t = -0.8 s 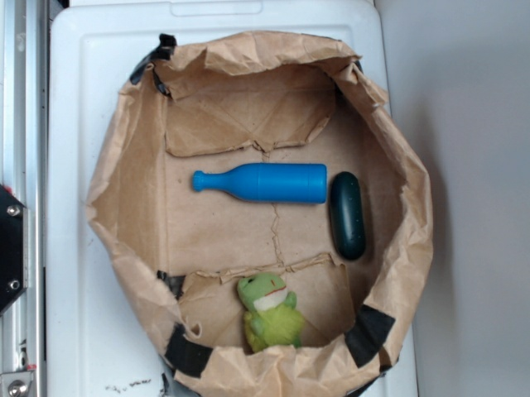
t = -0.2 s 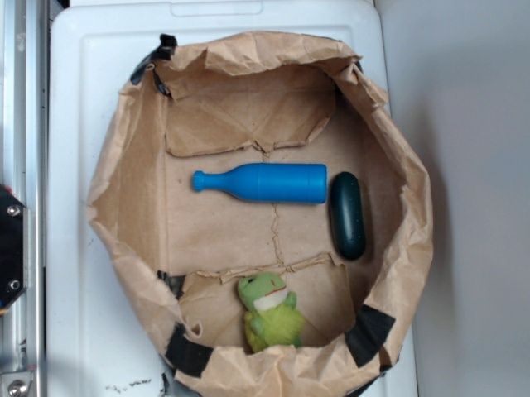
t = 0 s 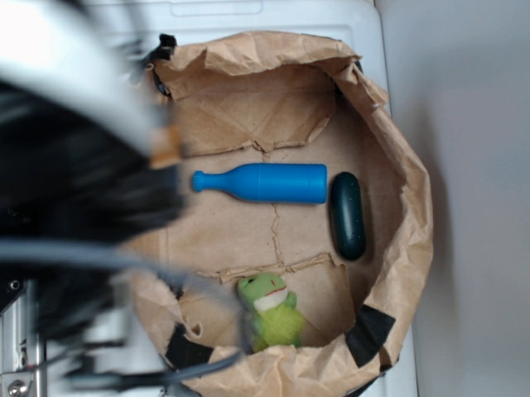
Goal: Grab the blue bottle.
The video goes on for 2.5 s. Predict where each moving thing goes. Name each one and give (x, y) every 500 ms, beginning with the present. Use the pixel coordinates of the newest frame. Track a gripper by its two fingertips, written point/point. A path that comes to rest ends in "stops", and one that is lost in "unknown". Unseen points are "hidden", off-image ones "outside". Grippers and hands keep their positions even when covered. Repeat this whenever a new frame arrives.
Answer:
blue plastic bottle: (265, 183) (265, 183) (265, 183) (265, 183) (267, 184) (284, 220)
green plush frog: (271, 314) (271, 314) (271, 314) (271, 314) (271, 314) (284, 316)
black robot gripper: (95, 186)/(170, 186) (164, 170)/(238, 170) (195, 170)/(269, 170) (219, 152)/(283, 152) (240, 192)/(294, 192) (277, 215)/(319, 218)

